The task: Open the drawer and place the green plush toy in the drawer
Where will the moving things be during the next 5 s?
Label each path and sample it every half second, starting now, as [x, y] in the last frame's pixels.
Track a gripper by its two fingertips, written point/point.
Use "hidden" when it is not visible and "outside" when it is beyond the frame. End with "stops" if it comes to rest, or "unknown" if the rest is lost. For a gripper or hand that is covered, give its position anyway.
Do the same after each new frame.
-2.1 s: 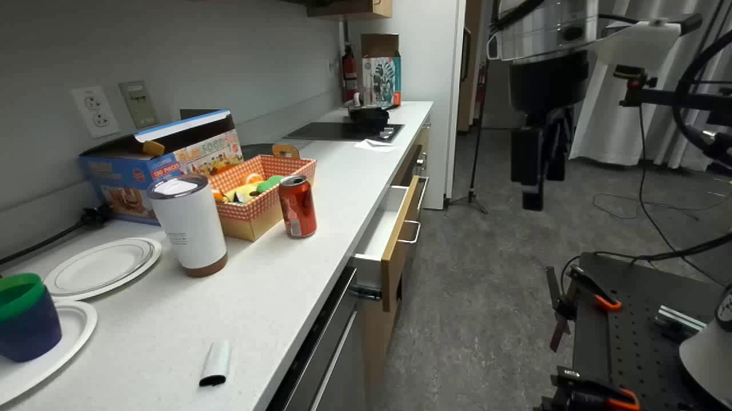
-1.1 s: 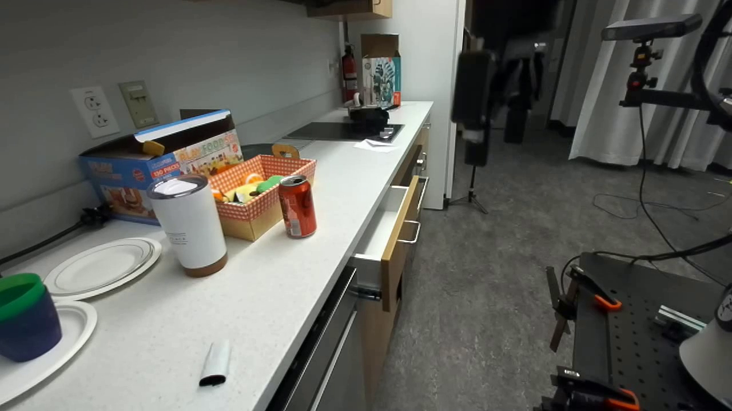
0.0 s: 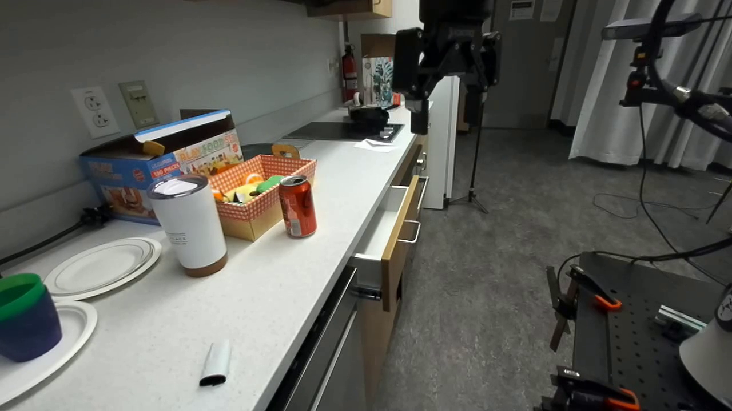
white drawer with wooden front: [383, 242] [383, 242] [383, 242] [383, 242] [383, 242] [383, 242] [383, 242] [389, 243] [407, 248] [432, 251] [443, 252]
gripper: [470, 122]/[422, 131] [477, 146]/[435, 148] [470, 153]/[428, 155] [464, 160]/[425, 162] [445, 183]/[409, 184] [435, 199]/[402, 199] [430, 211]/[399, 211] [440, 214]/[408, 213] [490, 214]/[454, 215] [532, 203]/[492, 203] [496, 142]/[458, 140]

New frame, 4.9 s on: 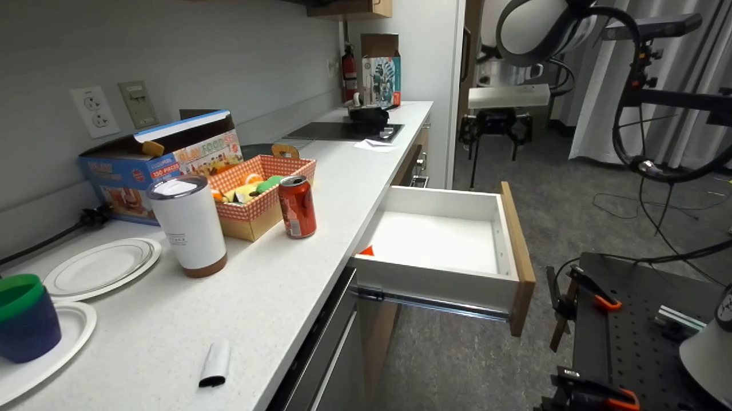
gripper: [511, 159]/[472, 158] [451, 114]/[415, 107] [434, 114]/[399, 106] [421, 107]/[386, 101] [365, 108]/[332, 101] [333, 132]/[301, 128] [330, 132]/[299, 129] [301, 128]/[274, 129] [281, 157]/[257, 162] [280, 172]/[260, 182] [277, 175]/[258, 186]

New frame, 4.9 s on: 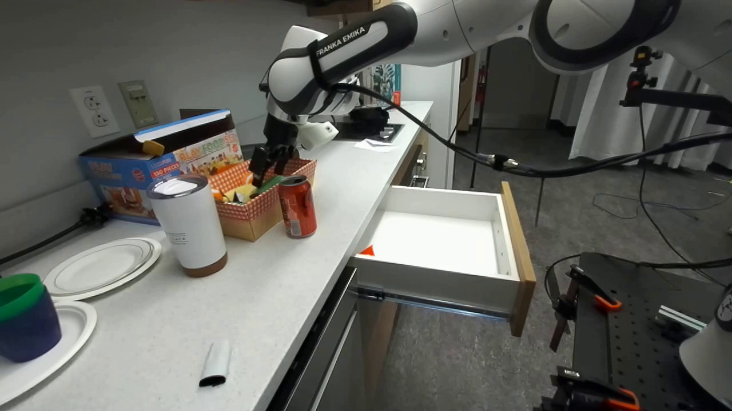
green plush pear: [270, 186] [271, 186] [278, 182] [280, 181] [279, 182] [274, 162] [293, 143] [337, 145] [393, 181] [445, 217] [444, 245]
gripper: [278, 173]/[258, 184] [273, 179]/[253, 192] [277, 170]/[264, 177] [288, 173]/[268, 183] [289, 185]/[273, 192] [280, 170]/[272, 173] [287, 126]/[280, 126] [342, 148]/[336, 148] [405, 193]/[399, 194] [459, 208]/[440, 213] [470, 194]/[445, 201]

